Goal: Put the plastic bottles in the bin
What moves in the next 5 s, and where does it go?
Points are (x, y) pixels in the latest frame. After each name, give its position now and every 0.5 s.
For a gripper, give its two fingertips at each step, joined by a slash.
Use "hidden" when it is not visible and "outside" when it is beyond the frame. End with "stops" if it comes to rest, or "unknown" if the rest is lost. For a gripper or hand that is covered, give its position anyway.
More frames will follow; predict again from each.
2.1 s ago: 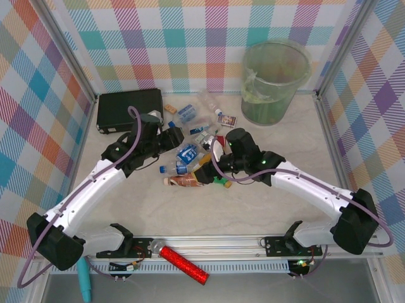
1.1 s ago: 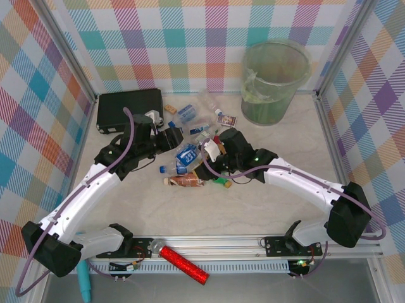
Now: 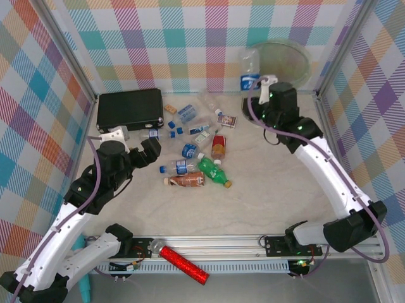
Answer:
clear bottle with blue label: (250, 74) (273, 55) hidden hidden hidden hidden hidden hidden hidden hidden hidden
brown drink bottle: (186, 181) (186, 181) (186, 181) (186, 181) (186, 181) (186, 181) (186, 181) (185, 181) (180, 181) (178, 183) (176, 186)
robot's left gripper: (130, 147)/(152, 138) (129, 152)/(151, 144) (132, 156)/(154, 148) (133, 165)/(155, 157) (140, 170)/(162, 161) (166, 182)/(183, 170) (163, 189)/(175, 175) (141, 184)/(154, 166) (123, 189)/(139, 171) (118, 191)/(134, 172) (98, 193)/(114, 174)
robot's right gripper: (247, 98)/(253, 97) (268, 76)/(275, 77) (265, 73)/(283, 75) (243, 100)/(268, 101) (237, 119)/(260, 118) (221, 135)/(242, 131) (215, 152)/(234, 144) (191, 178)/(205, 166) (181, 188)/(192, 172) (174, 188)/(184, 172) (172, 191)/(179, 178)

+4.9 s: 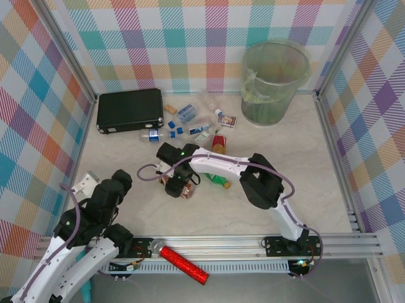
brown drink bottle: (176, 186) (174, 186) (173, 185) (175, 167) (217, 112) (266, 56) (271, 66) (269, 80) hidden (273, 83) (273, 83)
robot's left gripper: (102, 192)/(118, 173) (93, 196)/(109, 177) (91, 196)/(108, 177) (90, 190)/(109, 173) (120, 166)/(142, 157) (129, 164)/(151, 156) (124, 169)/(146, 161) (133, 167)/(156, 159) (146, 163)/(168, 156) (149, 167)/(171, 160) (146, 170)/(168, 163)
robot's right gripper: (172, 191)/(179, 177) (170, 194)/(176, 182) (171, 194)/(175, 185) (164, 174)/(170, 164) (208, 113)/(219, 108) (256, 53)/(268, 54) (266, 47)/(283, 50) (264, 52)/(287, 55) (242, 96)/(265, 95) (215, 137)/(237, 129) (206, 158)/(223, 150)

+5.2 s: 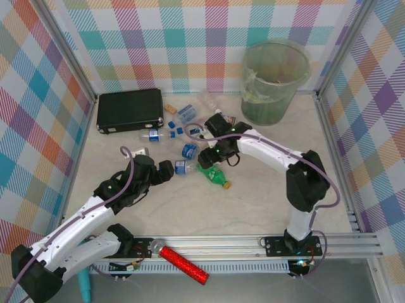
green bottle with yellow cap: (212, 172) (212, 172) (213, 173) (213, 167) (213, 162) (222, 141) (251, 97) (277, 57) hidden hidden hidden
robot's left gripper: (145, 170)/(167, 163) (141, 172)/(163, 165) (140, 173)/(162, 166) (140, 173)/(162, 166) (139, 174)/(162, 167) (144, 166)/(166, 160) (152, 160)/(174, 154) (152, 157)/(173, 151) (143, 158)/(164, 153) (145, 163)/(167, 157) (153, 166)/(173, 155)
robot's right gripper: (202, 163)/(216, 155) (198, 164)/(209, 157) (198, 170)/(209, 162) (198, 173)/(210, 165) (198, 165)/(208, 158) (204, 135)/(216, 129) (246, 88)/(261, 86) (277, 35)/(291, 37) (269, 37)/(293, 41) (265, 47)/(289, 52) (223, 108)/(245, 104)

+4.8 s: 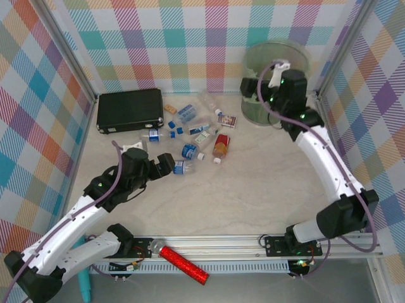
small clear bottle with blue cap: (177, 167) (177, 167) (177, 167) (177, 168) (176, 171) (174, 174) (193, 185) (208, 195) (207, 195) (206, 192) (225, 152)
robot's left gripper: (148, 165)/(169, 156) (154, 169)/(172, 156) (137, 172)/(155, 155) (117, 181)/(133, 163) (111, 186)/(128, 168) (109, 187)/(126, 169) (109, 187)/(126, 170) (114, 183)/(133, 167) (115, 183)/(135, 168) (118, 182)/(139, 169) (138, 170)/(158, 160)
robot's right gripper: (244, 78)/(267, 80) (217, 136)/(238, 129) (191, 158)/(208, 146) (166, 165)/(180, 152) (167, 175)/(178, 162) (172, 182)/(179, 171) (193, 192)/(200, 182) (206, 205)/(215, 192) (197, 199)/(207, 187) (198, 195)/(206, 186) (204, 155)/(213, 149)

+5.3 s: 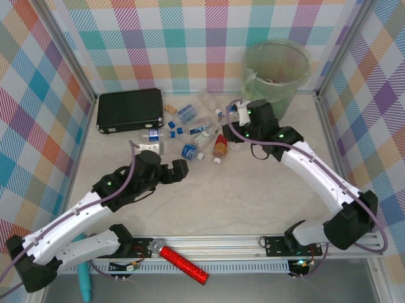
small clear bottle with blue cap: (236, 129) (259, 87) (272, 66) (270, 78) (269, 80) stops
robot's left gripper: (161, 164)/(183, 161) (174, 158)/(199, 158) (161, 157)/(186, 156) (157, 158)/(182, 156) (162, 160)/(187, 159) (164, 162)/(188, 155) (171, 163)/(190, 152) (170, 154)/(185, 141) (170, 152)/(183, 139) (172, 147)/(180, 138) (179, 135)/(189, 128)
robot's right gripper: (224, 127)/(235, 123) (261, 80)/(272, 81) (266, 49)/(277, 51) (265, 49)/(285, 52) (264, 68)/(288, 72) (252, 116)/(273, 118) (241, 144)/(259, 144) (240, 144)/(257, 143) (239, 145)/(256, 144) (237, 146)/(254, 145) (227, 149)/(240, 147)

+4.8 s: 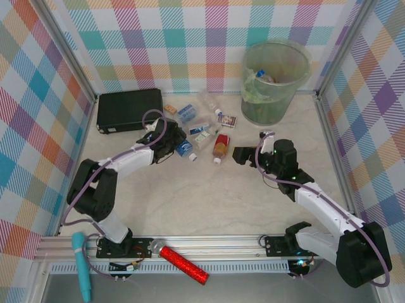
blue-label bottle with white cap: (181, 145) (191, 140) (192, 138) (202, 130) (230, 105) (260, 79) (279, 68) (273, 81) hidden hidden hidden
robot's left gripper: (173, 141)/(182, 132) (183, 130)/(195, 125) (186, 125)/(197, 123) (182, 129)/(194, 126) (160, 129)/(180, 125) (148, 138)/(168, 134) (141, 144)/(160, 140) (142, 147)/(161, 142) (147, 148)/(166, 143) (148, 149)/(168, 144) (154, 155)/(173, 152)
robot's right gripper: (233, 148)/(248, 147) (216, 154)/(223, 149) (197, 164)/(200, 159) (192, 165)/(194, 163) (201, 152)/(204, 150) (249, 96)/(252, 98) (270, 72)/(272, 78) (272, 63)/(276, 74) (241, 87)/(251, 93) (219, 126)/(231, 129) (215, 138)/(229, 142)

